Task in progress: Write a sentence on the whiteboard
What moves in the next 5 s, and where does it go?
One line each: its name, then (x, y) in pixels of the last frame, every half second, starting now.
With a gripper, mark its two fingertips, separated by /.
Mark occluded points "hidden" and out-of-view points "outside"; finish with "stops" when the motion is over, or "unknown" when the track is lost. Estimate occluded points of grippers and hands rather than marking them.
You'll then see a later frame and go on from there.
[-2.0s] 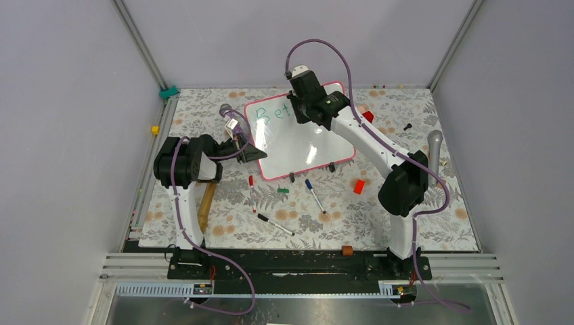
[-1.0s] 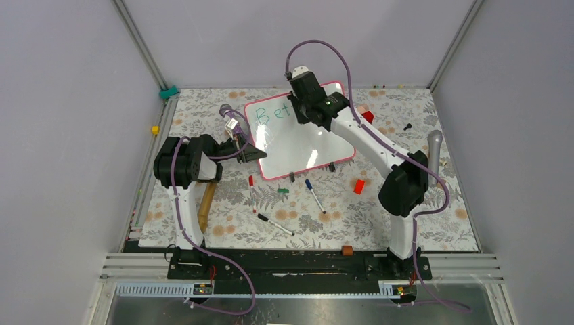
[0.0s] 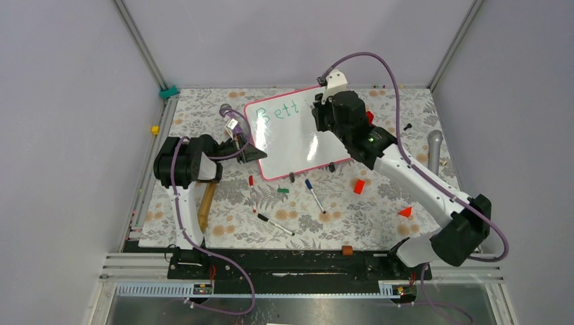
robot's right gripper: (314, 110)/(316, 110) (328, 132)/(331, 132) (334, 136)/(336, 136) (333, 130)/(336, 130) (319, 118)/(321, 117) (324, 113)/(327, 112) (321, 110)/(323, 110) (316, 109)/(318, 109) (319, 109)/(321, 108) (321, 109)/(323, 109) (315, 105)/(317, 105)

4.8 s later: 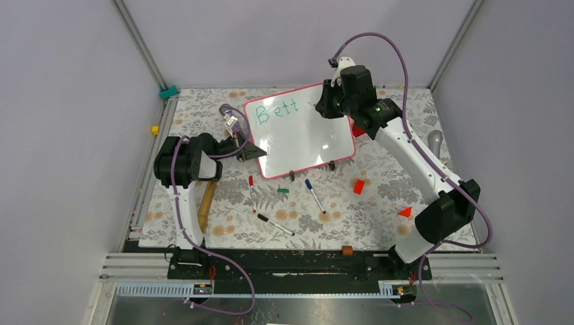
robot's right gripper: (318, 107)/(320, 107) (308, 107)/(310, 107) (306, 107)/(308, 106) (307, 108)/(309, 107) (315, 114)/(317, 114) (317, 111)/(319, 110) (317, 112)/(319, 111) (315, 113)/(317, 112) (311, 112)/(313, 111) stops

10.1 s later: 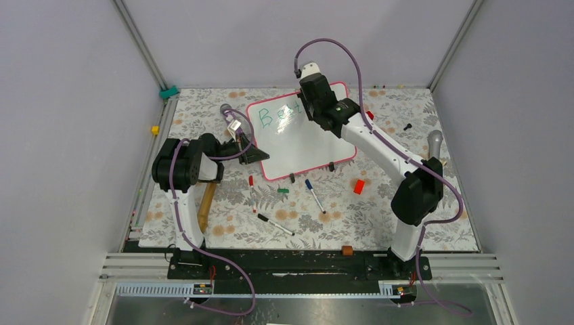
white marker with green ink: hidden hidden hidden hidden hidden hidden hidden hidden hidden (309, 124) (309, 91)
robot's right gripper: (314, 107)/(316, 106) (313, 106)/(315, 105) (314, 108)/(316, 107) (315, 110)/(317, 109) (315, 111)/(317, 110) (314, 108)/(316, 107) (315, 106)/(317, 105) (316, 105)/(319, 104) (323, 102)/(325, 101) (309, 126)/(311, 125) (309, 91)/(311, 91)

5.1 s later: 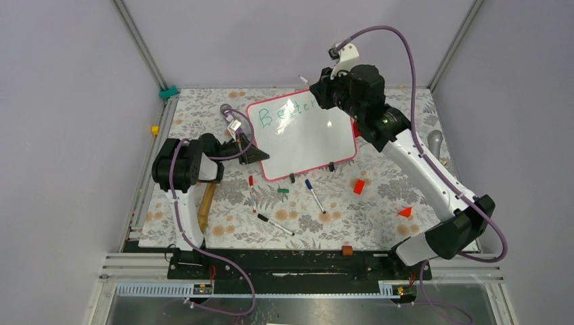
white marker with green ink: (309, 84) (300, 67) (318, 53) (331, 39) (321, 48) (323, 92) (321, 110) hidden hidden hidden hidden
robot's right gripper: (311, 87)/(313, 87) (303, 71)/(305, 70) (325, 82)/(327, 82) (334, 44)/(336, 43) (321, 54)/(323, 53) (325, 92)/(327, 92) (320, 108)/(322, 108) (300, 121)/(302, 120) (297, 132)/(299, 131) (294, 131)/(296, 130) (292, 133)/(294, 132)

